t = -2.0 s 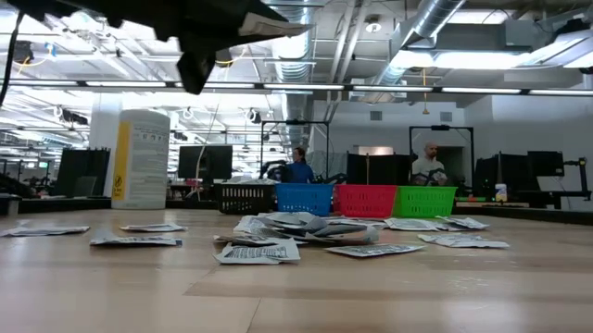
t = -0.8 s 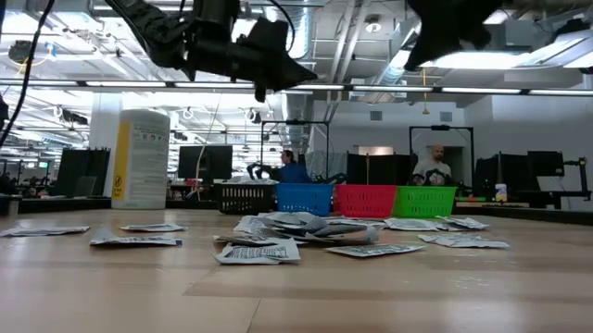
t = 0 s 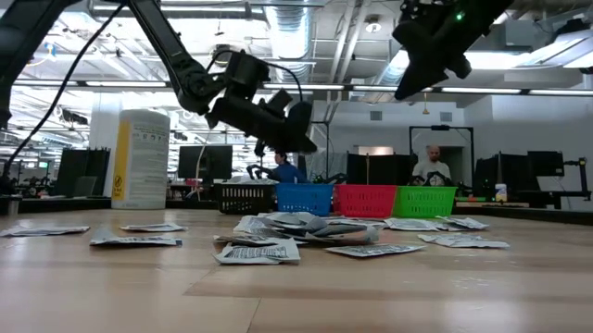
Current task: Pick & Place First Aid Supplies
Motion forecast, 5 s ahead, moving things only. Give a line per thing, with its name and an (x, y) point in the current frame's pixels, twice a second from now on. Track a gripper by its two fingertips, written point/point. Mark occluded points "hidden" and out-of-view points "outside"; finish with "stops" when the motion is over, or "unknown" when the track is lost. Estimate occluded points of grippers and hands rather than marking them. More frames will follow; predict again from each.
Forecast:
robot's left gripper: (315, 147)/(316, 146) (310, 151)/(317, 148) (313, 106)/(317, 101) (307, 75)/(306, 64) (187, 32)/(178, 10) (108, 61)/(99, 53) (140, 106)/(136, 101) (206, 123)/(207, 121) (237, 149)/(238, 148) (254, 149)/(255, 148) (237, 136)/(238, 135)
robot's right gripper: (395, 97)/(395, 97) (400, 105)/(400, 105) (397, 117)/(397, 117) (399, 137)/(399, 137) (350, 150)/(350, 150) (377, 151)/(377, 151) (412, 129)/(412, 129) (453, 154)/(453, 154) (390, 142)/(390, 142) (344, 163)/(344, 163) (348, 179)/(347, 179)

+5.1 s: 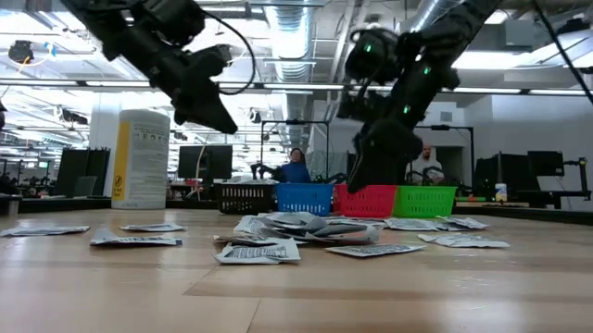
robot's left gripper: (234, 132)/(235, 131) (221, 133)/(223, 131) stops
robot's right gripper: (347, 191)/(345, 190) (338, 226)/(336, 223) (340, 228)/(340, 227) (343, 218)/(343, 218) (332, 178)/(332, 178) (330, 188)/(331, 188) (333, 221)/(335, 219) (335, 221)/(336, 220) (336, 206)/(336, 206) (322, 168)/(322, 168) (322, 158)/(321, 159)

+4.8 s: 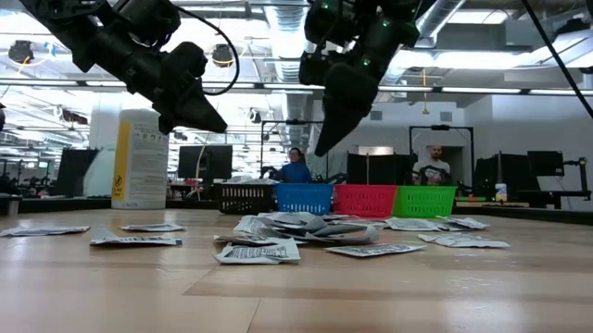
white square printed packet: (336, 219) (336, 219) (336, 219) (336, 219) (337, 218) (338, 217) (326, 184) (314, 151) (323, 131) (335, 135) (333, 147)
robot's left gripper: (224, 130)/(225, 128) (224, 130)/(225, 128) (224, 130)/(225, 127) (224, 129)/(225, 127) (224, 129)/(225, 127) (224, 129)/(225, 127) (224, 129)/(225, 127) (219, 138)/(220, 135) stops
robot's right gripper: (316, 155)/(316, 155) (321, 170)/(317, 172) (311, 209)/(307, 206) (319, 213)/(316, 209) (330, 224)/(326, 220) (330, 223)/(330, 222) (329, 195)/(329, 195) (312, 131)/(312, 131) (321, 114)/(321, 114) (333, 115)/(333, 115) (328, 126)/(328, 126)

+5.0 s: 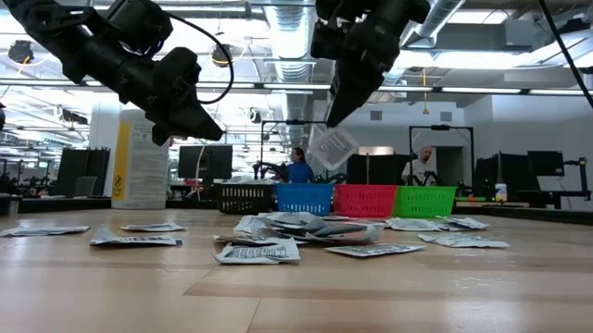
white square printed packet: (333, 147) (346, 152) (361, 166) hidden hidden hidden hidden hidden hidden hidden hidden
robot's left gripper: (220, 137)/(221, 135) (220, 137)/(221, 135) (221, 135)/(223, 133) (222, 134)/(223, 131) (222, 134)/(224, 131) (225, 128)/(226, 125) (227, 124)/(228, 121) stops
robot's right gripper: (328, 126)/(328, 126) (340, 134)/(340, 134) (353, 164)/(353, 164) (345, 174)/(346, 172) (322, 125)/(324, 124) (334, 128)/(335, 130) (329, 192)/(330, 192) (330, 207)/(330, 204) (317, 224)/(318, 220) (325, 214)/(327, 209) (326, 219)/(326, 214)

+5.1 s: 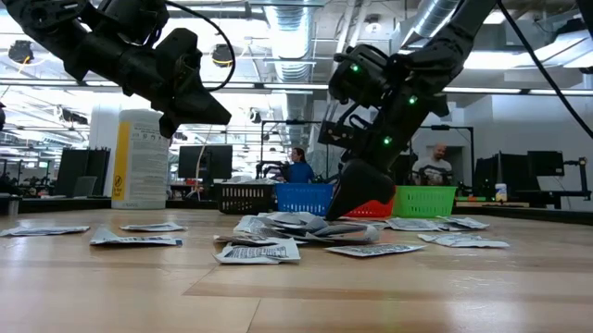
small white sachet: (339, 219) (339, 219) (339, 219) (339, 219) (339, 219) (339, 219) (335, 219) (333, 171) (341, 129) (352, 135) (360, 169)
robot's right gripper: (326, 218)/(327, 214) (327, 219)/(328, 216) (327, 219)/(327, 219) (304, 171)/(304, 171) (323, 187)/(324, 186) (327, 228)/(328, 226) (329, 238)/(329, 238) (324, 190)/(324, 190) (329, 108)/(329, 108) (345, 144)/(345, 144) (348, 172)/(349, 172)

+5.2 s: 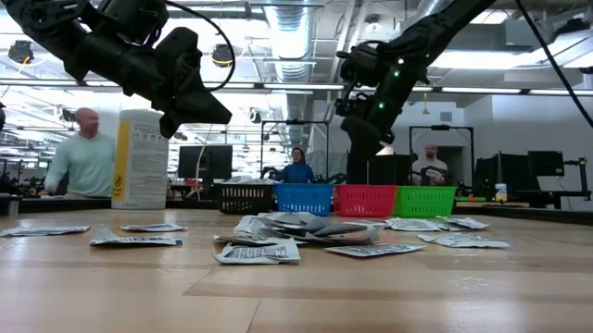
flat white wipe packet: (413, 224) (413, 224) (413, 224) (413, 224) (407, 224) (397, 224) stops
white sachet with dark print: (462, 222) (462, 222) (462, 222) (462, 222) (465, 223) (470, 225) (471, 225) (471, 225) (472, 225) stops
robot's right gripper: (346, 171)/(349, 170) (340, 137)/(341, 137) (363, 136)/(362, 138) (375, 183)/(375, 185) (385, 242)/(384, 241) (384, 243)/(384, 243) (367, 224)/(368, 224) (356, 210)/(357, 209) (371, 224)/(371, 220) (377, 227)/(377, 226) (377, 226)/(377, 226)

